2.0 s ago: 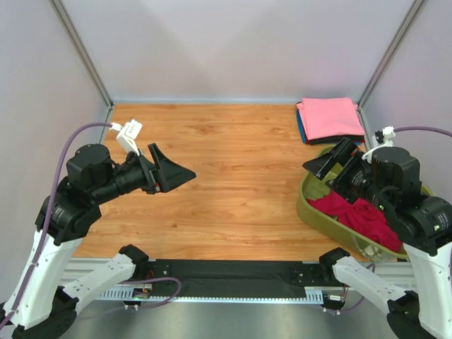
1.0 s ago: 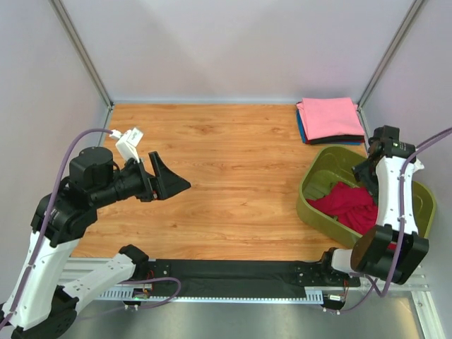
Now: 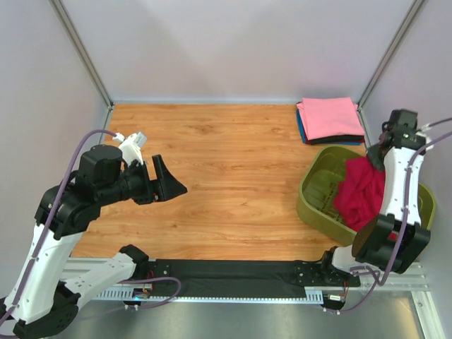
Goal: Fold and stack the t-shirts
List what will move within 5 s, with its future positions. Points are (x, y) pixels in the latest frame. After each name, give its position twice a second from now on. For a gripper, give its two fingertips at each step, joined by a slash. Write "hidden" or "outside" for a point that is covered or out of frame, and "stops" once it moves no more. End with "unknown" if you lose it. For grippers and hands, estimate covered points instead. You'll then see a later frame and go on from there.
red t-shirt: (365, 197) (297, 95) (254, 178) (244, 196) (244, 196) (244, 196) (244, 196) (244, 196) (220, 200) stops
robot's left gripper: (168, 191)/(187, 187) (170, 193)/(189, 187) (159, 202)/(178, 193) (191, 190)/(210, 183) (210, 180)/(210, 180) (177, 200)/(185, 196) (208, 172)/(220, 170) (213, 183)/(213, 183) (172, 211)/(172, 211) (168, 178)/(179, 175) (201, 140)/(210, 139)
robot's right gripper: (371, 163)/(371, 163) (316, 80)/(316, 80) (249, 183)/(260, 188) (256, 156)/(268, 158) (259, 158)/(270, 159) (257, 161)/(268, 162) (257, 163)/(268, 164) (254, 159)/(265, 160) (255, 164)/(266, 166) (252, 165)/(262, 166) (261, 166)/(271, 168)

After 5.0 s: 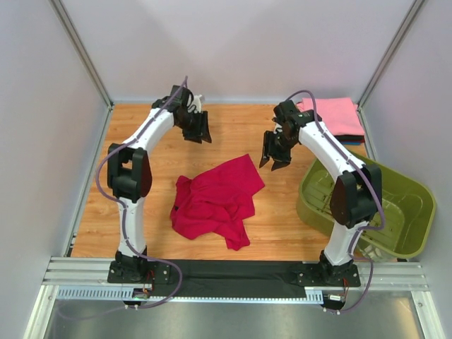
red t-shirt: (217, 201) (217, 201) (205, 205) (205, 205) (205, 205) (205, 205) (199, 206) (196, 206) (192, 198) (183, 169) (196, 173)
robot's left gripper: (203, 142)/(212, 141) (219, 176)/(221, 176) (187, 180)/(196, 180) (192, 156)/(200, 155) (199, 162)/(206, 162) (201, 161)/(203, 161) (191, 147)/(191, 147) (148, 161)/(148, 161) (149, 161)/(149, 161) (131, 116)/(131, 116) (98, 117)/(98, 117)
robot's right gripper: (261, 167)/(271, 169) (261, 166)/(270, 169) (262, 175)/(272, 177) (261, 176)/(271, 179) (261, 176)/(272, 178) (262, 177)/(272, 179) (253, 181)/(264, 183) (238, 202)/(249, 203) (231, 203)/(240, 202) (244, 147)/(244, 147) (290, 144)/(290, 144)

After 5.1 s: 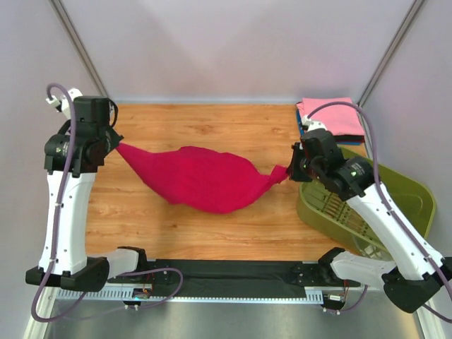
red t-shirt: (202, 178) (212, 171) (203, 187) (207, 200) stops
robot's left gripper: (108, 139)/(108, 139) (103, 126)/(103, 126) (98, 127)/(98, 127) (110, 189)/(115, 185) (189, 153)/(195, 153) (223, 176)/(229, 178) (227, 186)/(233, 188) (221, 183)/(221, 183) (205, 165)/(205, 165) (225, 174)/(232, 177) (229, 181)/(229, 181)
robot's right gripper: (288, 170)/(288, 170) (309, 134)/(309, 134) (302, 114)/(302, 114) (239, 136)/(239, 136) (246, 124)/(254, 126) (263, 163)/(272, 166) (252, 192)/(261, 194) (237, 203)/(247, 205) (249, 214)/(249, 214) (251, 211)/(251, 211) (253, 211)/(253, 211)

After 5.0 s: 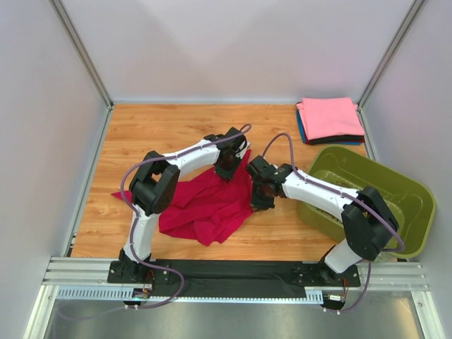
red t-shirt: (207, 198) (201, 194) (196, 202) (196, 202) (196, 203) (196, 203) (194, 199) (188, 195) (188, 195) (194, 183) (204, 162)
robot's left gripper: (228, 181)/(228, 181) (163, 155)/(163, 155) (152, 211)/(154, 211) (162, 144)/(172, 142) (180, 157)/(188, 157) (183, 157)/(189, 158) (169, 148)/(169, 148) (146, 147)/(146, 147) (148, 147)/(148, 147) (148, 145)/(148, 145) (137, 123)/(137, 123)
robot's right gripper: (253, 211)/(253, 211) (263, 193)/(263, 193) (251, 177)/(251, 177) (245, 174)/(245, 174) (244, 177)/(244, 177) (244, 176)/(244, 176) (240, 159)/(246, 159) (253, 200)/(258, 200) (252, 205)/(257, 205) (251, 208)/(254, 208) (263, 164)/(263, 164)

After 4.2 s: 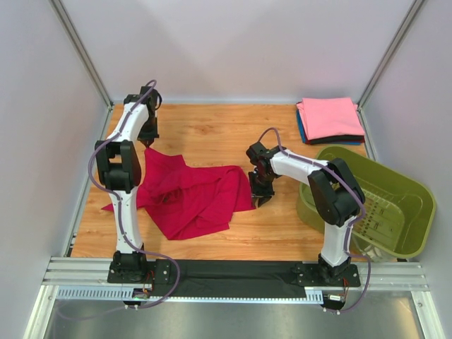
red t-shirt: (188, 195) (199, 173) (209, 152) (195, 167) (202, 180) (187, 158) (184, 180) (196, 203) (208, 183) (210, 157) (210, 154)
robot's left gripper: (148, 147)/(148, 147) (146, 143)/(146, 143) (107, 100)/(107, 100) (43, 111)/(43, 111) (67, 106)/(67, 106) (60, 98)/(60, 98) outside (56, 85)/(56, 85) (149, 104)/(149, 104) (147, 92)/(147, 92) (153, 108)/(153, 108)
robot's right gripper: (253, 206)/(257, 206) (255, 206)/(255, 206) (295, 129)/(295, 129) (354, 116)/(354, 116) (324, 118)/(324, 118) (315, 108)/(315, 108) (366, 140)/(366, 140) (317, 119)/(317, 119) (283, 121)/(283, 121) (276, 98)/(276, 98) (282, 98)/(282, 98)

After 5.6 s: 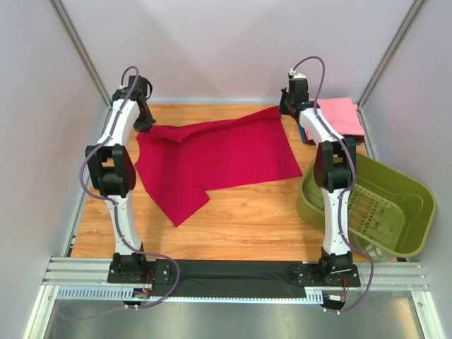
red t-shirt: (210, 160) (210, 162) (210, 162) (210, 162) (210, 162) (208, 163) (201, 163) stops
robot's left gripper: (146, 132)/(146, 132) (154, 149)/(154, 149) (153, 151)/(153, 151) (158, 164)/(160, 163) (152, 164)/(156, 162) (142, 180)/(146, 179) (122, 169)/(125, 167) (144, 149)/(149, 145) (146, 162)/(151, 159) (145, 163)/(150, 160) (148, 160)/(153, 157)
robot's right gripper: (282, 109)/(282, 109) (283, 119)/(283, 119) (286, 119)/(286, 119) (287, 124)/(291, 124) (273, 129)/(277, 129) (269, 161)/(271, 161) (258, 176)/(261, 176) (282, 127)/(285, 128) (282, 139)/(285, 140) (284, 140)/(286, 140) (276, 134)/(278, 134)

